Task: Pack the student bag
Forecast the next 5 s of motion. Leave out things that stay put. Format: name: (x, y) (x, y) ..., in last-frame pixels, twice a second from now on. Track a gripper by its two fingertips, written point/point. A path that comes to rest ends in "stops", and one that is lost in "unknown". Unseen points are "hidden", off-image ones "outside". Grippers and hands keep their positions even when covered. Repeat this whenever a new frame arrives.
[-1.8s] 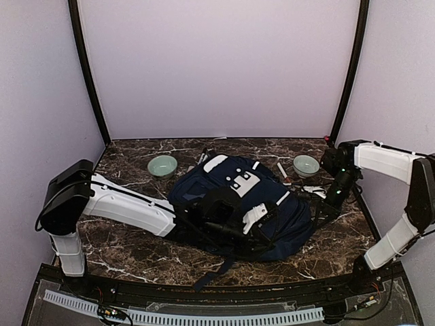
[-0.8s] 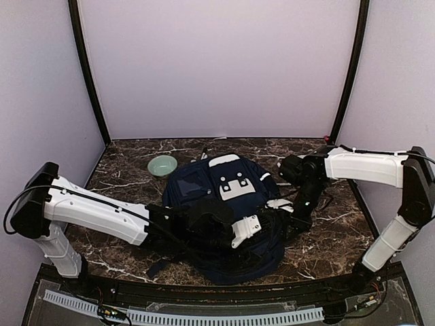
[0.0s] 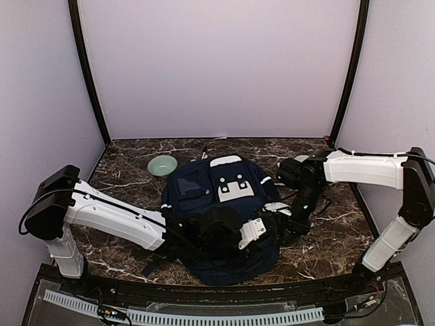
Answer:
white marker with blue cap: (283, 184) (283, 184) (283, 184) (283, 184) (283, 184) (283, 184) (283, 184) (283, 184) (283, 184) (283, 185) (290, 196)
robot's left gripper: (260, 248)/(261, 250) (252, 257)/(253, 259) (249, 260)/(249, 262) (246, 260)/(247, 268) (236, 228)/(242, 247) (223, 239)/(226, 258) (228, 231)/(229, 238) (229, 228)/(230, 229) stops
robot's right gripper: (282, 243)/(282, 243) (285, 234)/(285, 233) (281, 227)/(282, 227) (283, 224)/(285, 218) (299, 205)/(303, 198) (289, 183)/(295, 174) (284, 181)/(290, 173) (281, 189)/(285, 181) (279, 187)/(283, 179) (281, 190)/(284, 185) (291, 200)/(293, 198)

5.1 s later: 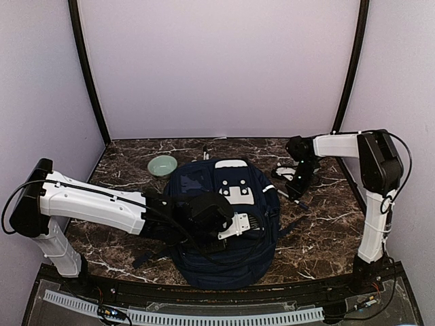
white marker with blue cap: (292, 199) (300, 190) (285, 188) (268, 203) (254, 215) hidden (222, 208) (222, 210) hidden hidden hidden
robot's left gripper: (228, 230)/(229, 232) (229, 228)/(229, 229) (237, 201)/(238, 202) (235, 192)/(236, 193) (229, 186)/(230, 187) (227, 187)/(228, 188) (226, 187)/(227, 187) (228, 192)/(229, 193) (229, 201)/(230, 202) (230, 206)/(230, 206) (230, 208)/(231, 209)
robot's right gripper: (292, 201)/(293, 199) (300, 190)/(301, 189) (286, 188)/(286, 186) (284, 212)/(284, 210) (250, 215)/(249, 213) (234, 212)/(233, 204) (258, 196)/(258, 175) (283, 165)/(289, 154) (277, 157)/(285, 152) (279, 170)/(287, 165) (279, 172)/(286, 169)

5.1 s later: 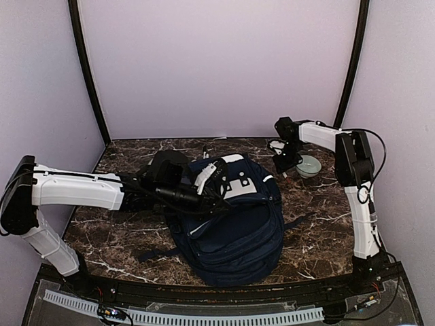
white marker with red cap: (283, 173) (284, 181) (298, 207) (299, 207) (291, 190) (280, 180) (258, 204) hidden hidden hidden (231, 212)
robot's left gripper: (231, 208)/(231, 209) (231, 209)/(232, 210) (231, 210)/(232, 211) (229, 211)/(230, 212) (228, 208)/(229, 209) (233, 205)/(233, 205) (235, 202)/(236, 202) (235, 199)/(236, 200) (232, 198)/(233, 199) stops
robot's right gripper: (279, 172)/(286, 169) (280, 180)/(282, 179) (299, 212)/(304, 207) (298, 212)/(302, 208) (296, 206)/(298, 205) (280, 183)/(280, 181) (256, 214)/(255, 211) (240, 217)/(239, 214) (237, 217)/(236, 210) (248, 208)/(248, 193) (248, 207)/(249, 190)

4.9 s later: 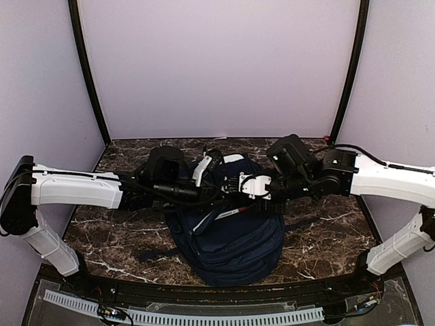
navy blue backpack: (227, 219) (227, 219) (226, 219) (207, 229) (185, 235) (165, 237) (160, 237) (165, 237) (186, 234) (208, 233) (221, 236)
white marker with blue cap: hidden hidden (220, 210) (197, 218) (173, 223) (151, 222) (145, 221) hidden hidden hidden hidden
white marker with red cap: (231, 213) (230, 211) (225, 211) (201, 221) (177, 226) (155, 225) (151, 227) (154, 232) hidden hidden hidden
robot's left gripper: (231, 199)/(231, 200) (221, 201)/(230, 211) (219, 205)/(219, 206) (183, 210)/(184, 210) (160, 210)/(161, 210) (134, 203)/(135, 203) (146, 208)/(147, 208) (163, 217)/(164, 218) (207, 232)/(208, 233) (227, 240)/(227, 240) (230, 239)/(230, 240)
robot's right gripper: (249, 208)/(250, 189) (244, 197)/(244, 195) (248, 197)/(249, 184) (258, 154)/(263, 147) (246, 165)/(252, 161) (232, 173)/(239, 168) (214, 170)/(228, 164) (204, 165)/(222, 161) (207, 154)/(220, 148) (213, 179)/(218, 175) (244, 180)/(245, 179)

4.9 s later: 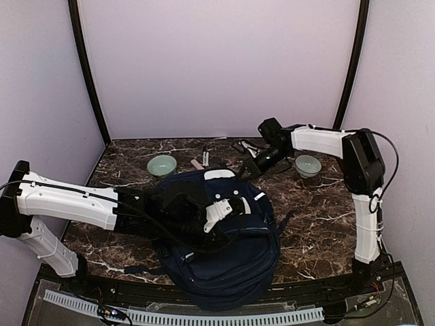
navy blue backpack: (217, 236) (244, 231) (254, 230) stops
robot's left gripper: (228, 239)/(229, 240) (253, 231)/(254, 232) (258, 217)/(258, 218) (258, 212)/(258, 213) (259, 207)/(260, 207) (239, 184)/(249, 193) (194, 147)/(211, 142) (187, 168)/(200, 161) (192, 170)/(203, 163) (192, 168)/(200, 162) (192, 171)/(198, 168)
robot's right gripper: (237, 180)/(239, 179) (283, 180)/(285, 180) (293, 177)/(301, 171) (296, 186)/(295, 166) (276, 215)/(275, 194) (269, 201)/(270, 200) (270, 202)/(270, 201) (269, 204)/(270, 204) stops

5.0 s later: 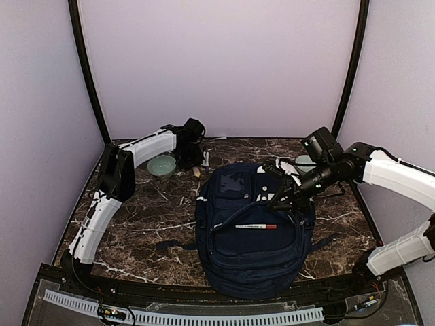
navy blue backpack: (255, 229) (255, 229) (255, 229) (255, 228) (255, 225) (254, 222) (255, 220) (257, 219) stops
white marker with red cap: (256, 226) (256, 226) (256, 225) (256, 224) (257, 219) (258, 214) (258, 211) hidden (261, 205) stops
pink highlighter with yellow tip: (195, 169) (189, 178) (185, 187) (192, 190) (213, 196) (235, 203) (249, 207) hidden (260, 207) stops
robot's left gripper: (192, 171)/(197, 168) (188, 177)/(193, 176) (181, 192)/(188, 192) (181, 186)/(187, 186) (186, 184)/(193, 184) (205, 179)/(210, 181) (265, 211)/(268, 218) (264, 202)/(269, 215) (244, 172)/(254, 192) (203, 146)/(216, 150) (200, 153)/(210, 154)
robot's right gripper: (269, 207)/(269, 206) (270, 206)/(270, 205) (270, 206)/(270, 205) (270, 205)/(270, 205) (270, 197)/(270, 196) (267, 184)/(267, 184) (271, 180)/(271, 180) (276, 183)/(276, 182) (280, 187)/(280, 186) (284, 188)/(284, 187) (284, 190)/(284, 189)

